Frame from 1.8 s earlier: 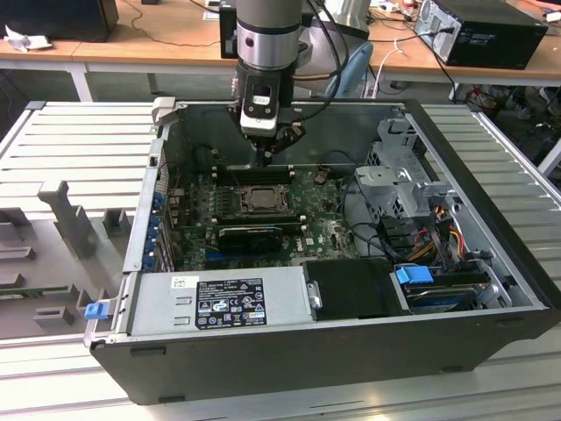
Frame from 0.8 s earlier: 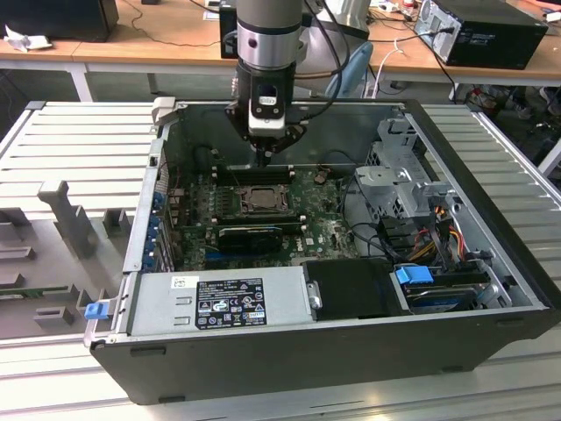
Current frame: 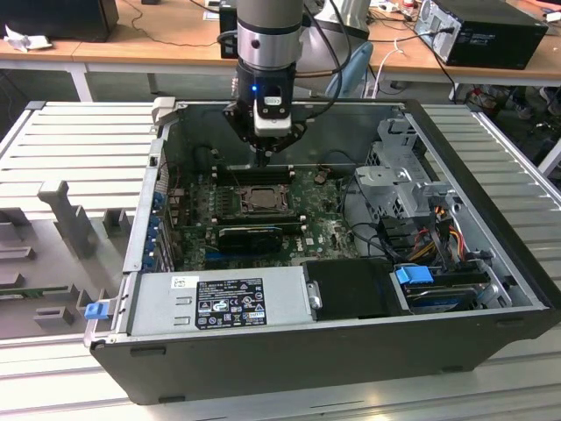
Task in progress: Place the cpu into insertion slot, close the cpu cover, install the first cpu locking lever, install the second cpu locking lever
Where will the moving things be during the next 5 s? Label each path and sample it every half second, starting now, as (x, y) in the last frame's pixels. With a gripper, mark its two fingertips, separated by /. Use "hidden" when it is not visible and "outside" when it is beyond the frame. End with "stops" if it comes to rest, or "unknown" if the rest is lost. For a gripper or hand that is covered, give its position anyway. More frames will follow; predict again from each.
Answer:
gripper: (262, 167)/(262, 167) (262, 167)/(261, 167) (261, 167)/(261, 167) (261, 167)/(261, 167) (261, 167)/(260, 167) (260, 167)/(260, 167) (259, 167)/(259, 167) (259, 168)/(259, 168) (259, 168)/(259, 168) (258, 169)/(258, 169) (250, 169)/(250, 169)

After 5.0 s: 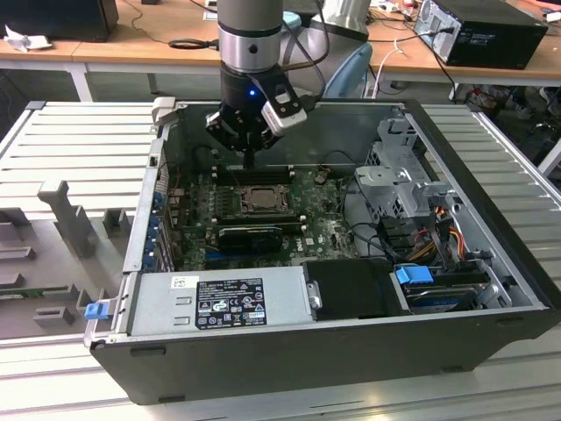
first metal CPU locking lever: (231, 174) (231, 174) (231, 174) (231, 174) (231, 174) (234, 173) (236, 173) (239, 172) (251, 176) (259, 179) (259, 179)
gripper: (250, 169)/(250, 169) (239, 170)/(239, 170) (226, 172)/(225, 172) (219, 171)/(218, 171) (218, 167)/(217, 167) (221, 167)/(221, 167) (226, 167)/(226, 167) (232, 167)/(232, 167) (247, 168)/(246, 168) (257, 168)/(257, 168) (260, 171)/(259, 171)

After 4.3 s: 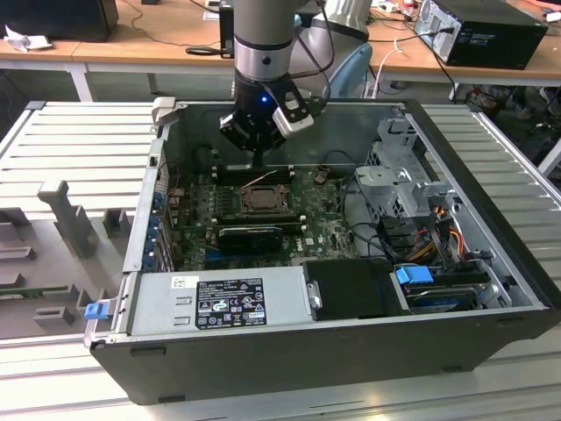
gripper: (256, 168)/(256, 168) (258, 170)/(258, 170) (262, 174)/(261, 174) (265, 175)/(265, 175) (267, 177)/(267, 177) (269, 179)/(268, 180) (269, 182)/(269, 182) stops

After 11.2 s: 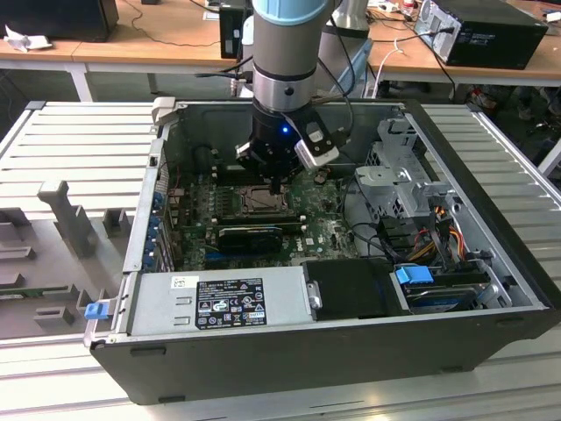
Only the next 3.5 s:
gripper: (275, 193)/(274, 193) (276, 200)/(275, 200) (275, 205)/(274, 205) (274, 205)/(274, 205) (265, 207)/(265, 207) (264, 207)/(263, 208) stops

